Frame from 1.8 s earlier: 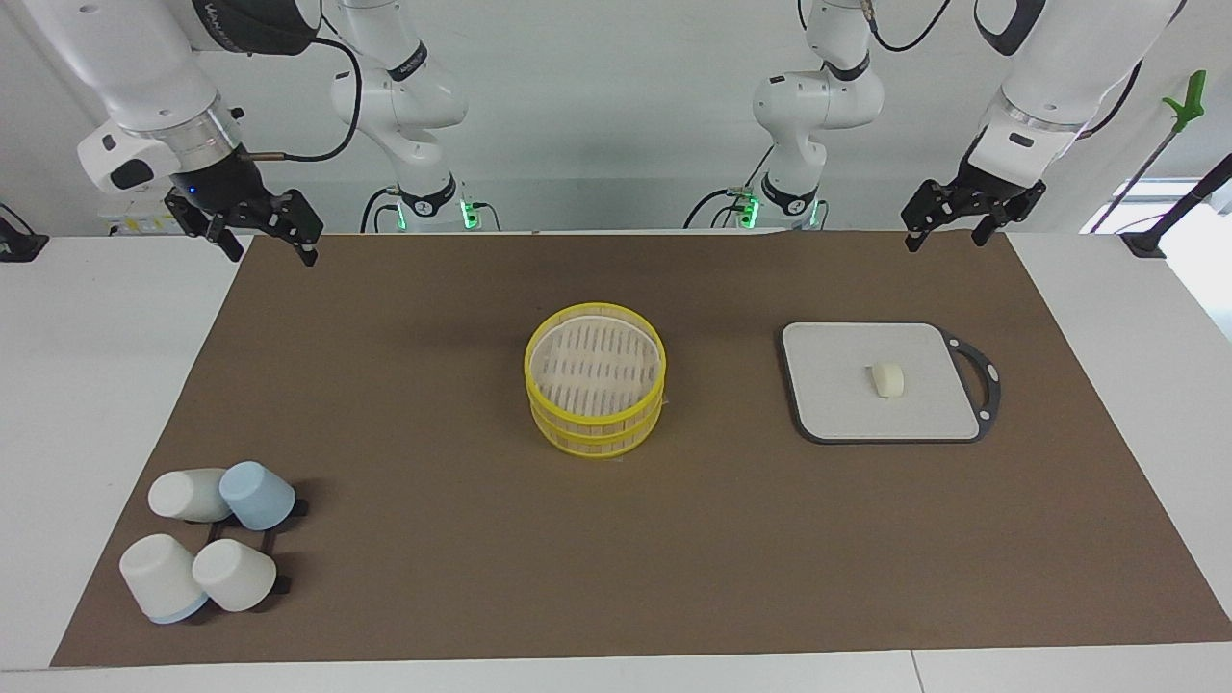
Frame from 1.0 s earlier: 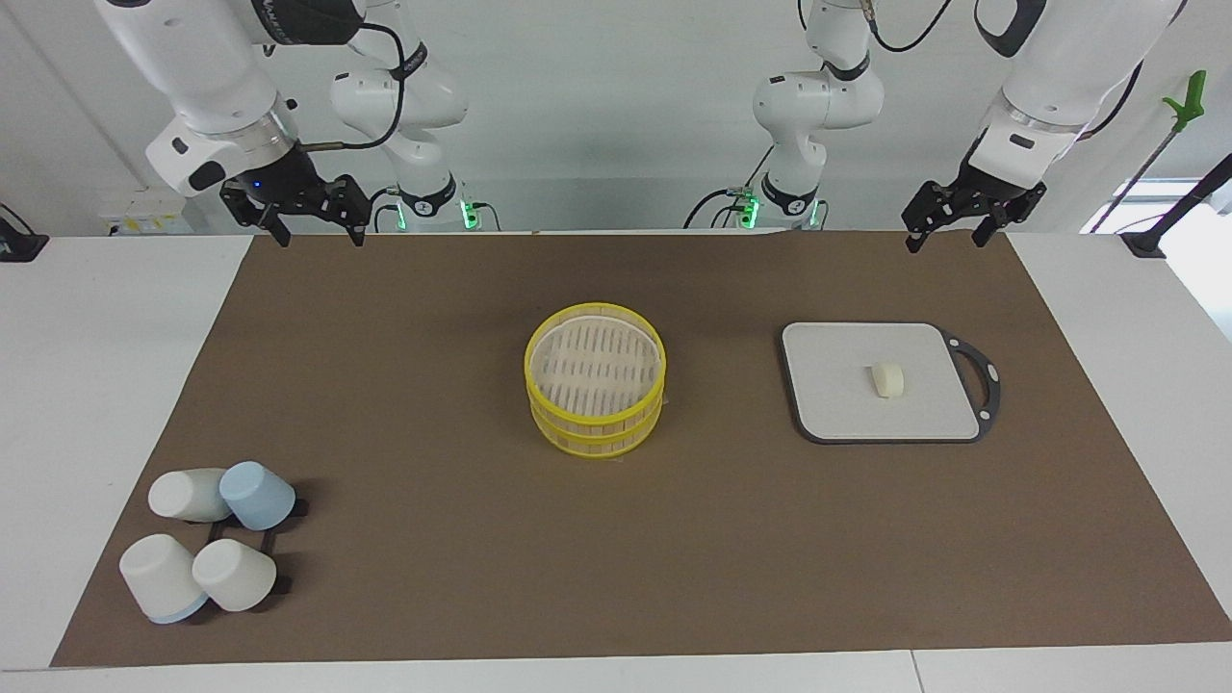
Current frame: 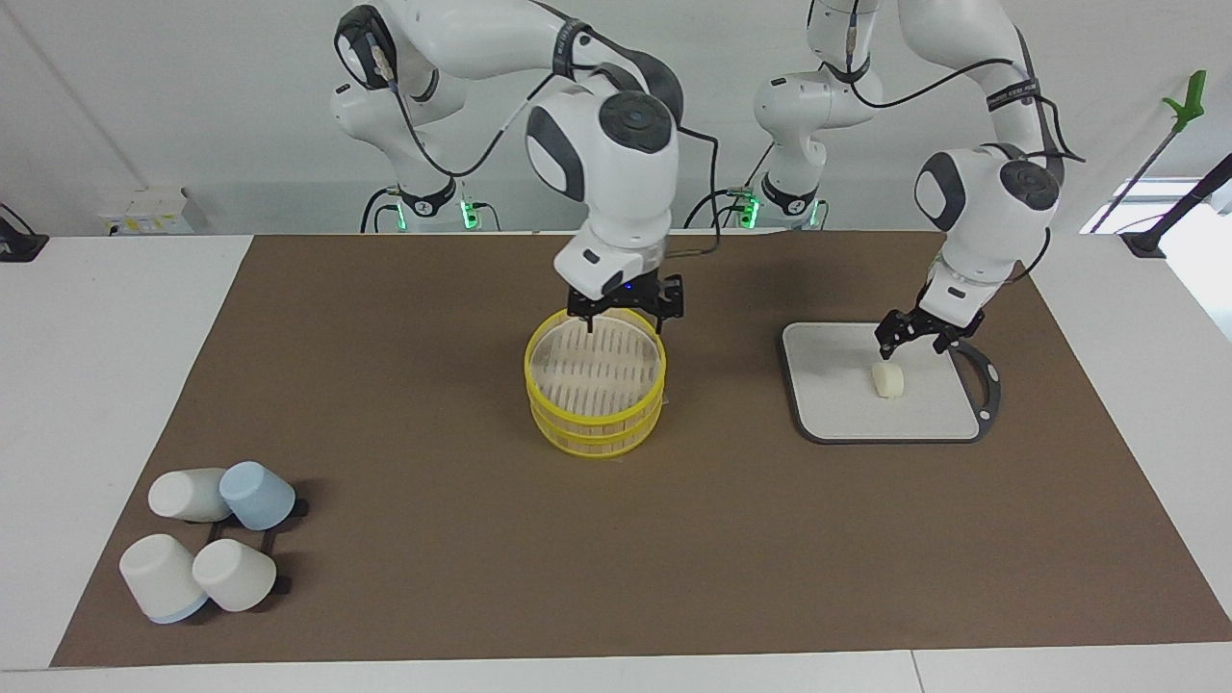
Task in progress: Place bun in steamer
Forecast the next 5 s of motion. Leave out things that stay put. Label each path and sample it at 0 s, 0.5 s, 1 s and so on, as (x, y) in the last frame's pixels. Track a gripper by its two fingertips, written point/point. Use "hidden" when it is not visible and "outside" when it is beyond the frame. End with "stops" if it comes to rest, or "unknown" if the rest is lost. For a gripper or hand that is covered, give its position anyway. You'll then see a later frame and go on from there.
white bun: (887, 379) (887, 379) (888, 379) (891, 383) (904, 343) (906, 301) (896, 295) (810, 309) (695, 341) (616, 363) (610, 366)
yellow-rimmed steamer lid: (595, 368) (595, 368) (595, 368) (595, 368) (595, 368) (594, 366) (578, 358) (497, 361) (405, 357) (346, 354) (351, 354)
robot's left gripper: (886, 358)/(934, 351) (869, 380)/(916, 375) (877, 383)/(900, 380) (889, 383)/(897, 382) (895, 340)/(905, 339) (905, 294)/(916, 292) (896, 295)/(907, 293) (741, 321)/(752, 318) (631, 354)/(641, 351) (605, 374)/(616, 370) (602, 378)/(645, 361)
robot's right gripper: (597, 330)/(658, 331) (650, 349)/(707, 350) (639, 353)/(693, 353) (645, 358)/(678, 358) (645, 358)/(674, 358) (658, 361)/(663, 361) (650, 354)/(655, 354) (517, 350)/(522, 350) (449, 332)/(454, 332) (427, 335)/(433, 334) (429, 334)/(435, 333)

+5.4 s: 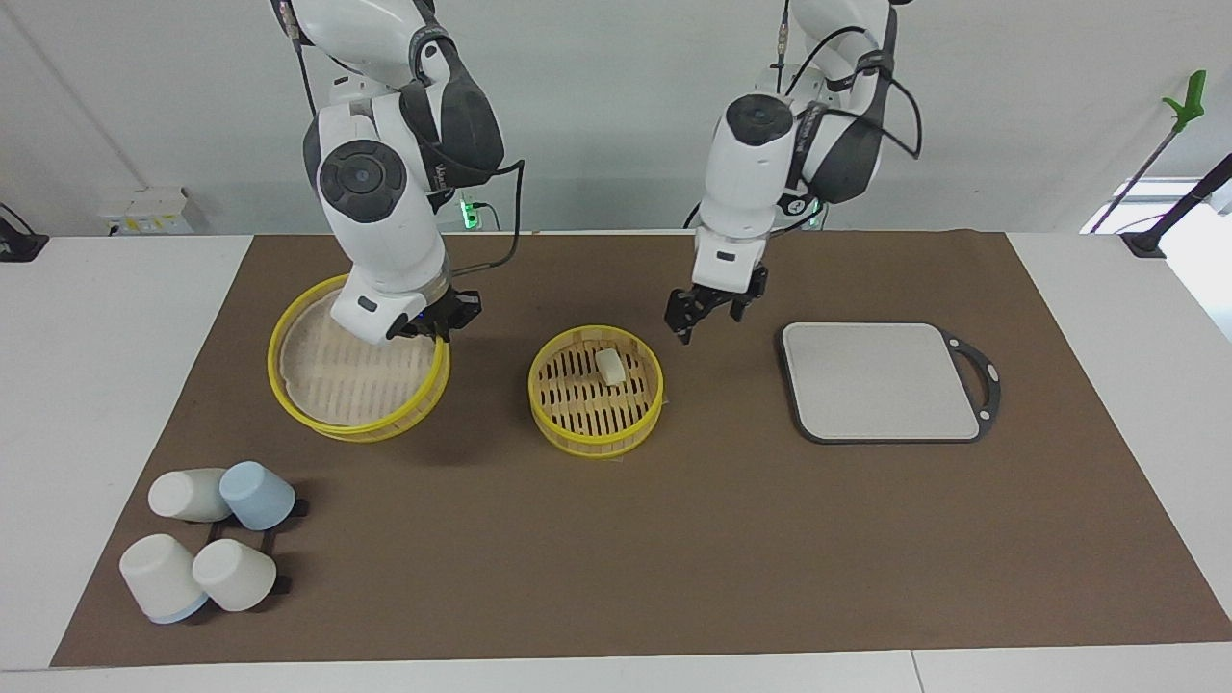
yellow-rimmed steamer lid: (358, 358) (506, 347) (587, 357) (600, 367) stops
robot's left gripper: (685, 342)/(732, 321) (829, 296)/(882, 281) (879, 271)/(937, 259) (910, 259)/(968, 246) (914, 266)/(973, 256) (912, 268)/(972, 258) stops
robot's right gripper: (438, 337)/(444, 336) (591, 322)/(597, 322) (665, 362)/(671, 362) (664, 365)/(669, 365) (660, 365)/(665, 365) (659, 363)/(664, 362) (652, 358)/(663, 358) (611, 369)/(665, 369) (482, 358)/(547, 363) (330, 286)/(398, 292) (322, 256)/(388, 260)

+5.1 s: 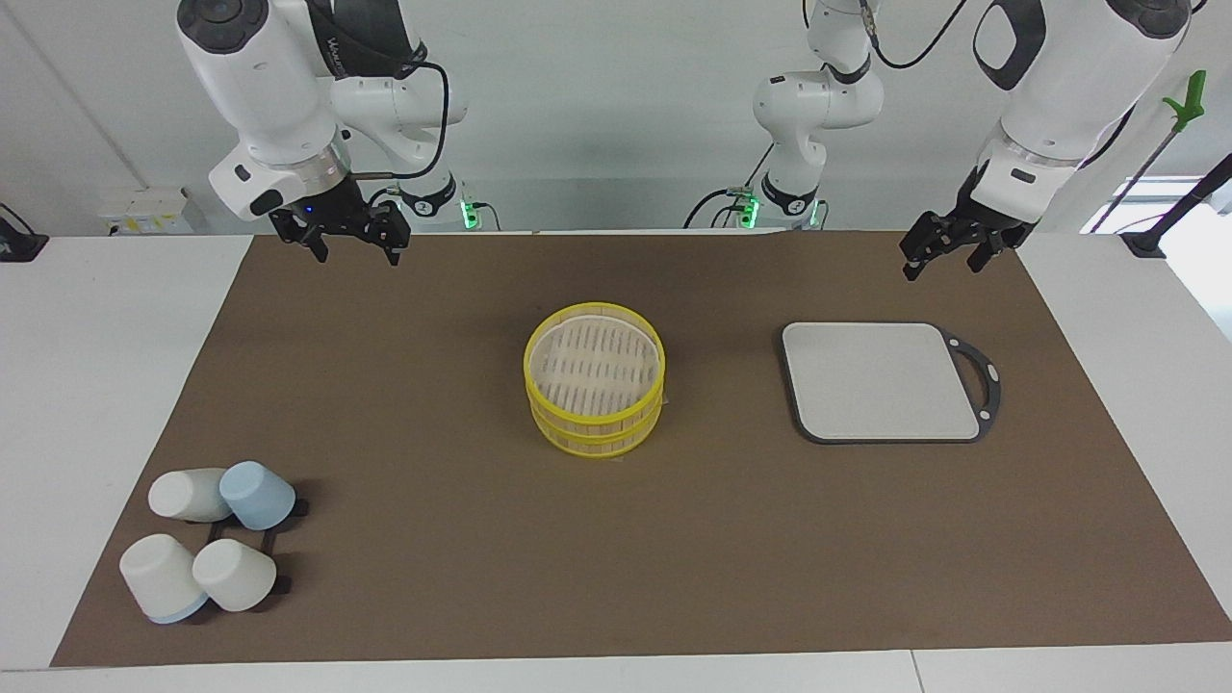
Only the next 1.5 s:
robot's right gripper: (327, 257)/(393, 260) (312, 281)/(380, 278) (294, 287)/(363, 286) (278, 285)/(347, 286)

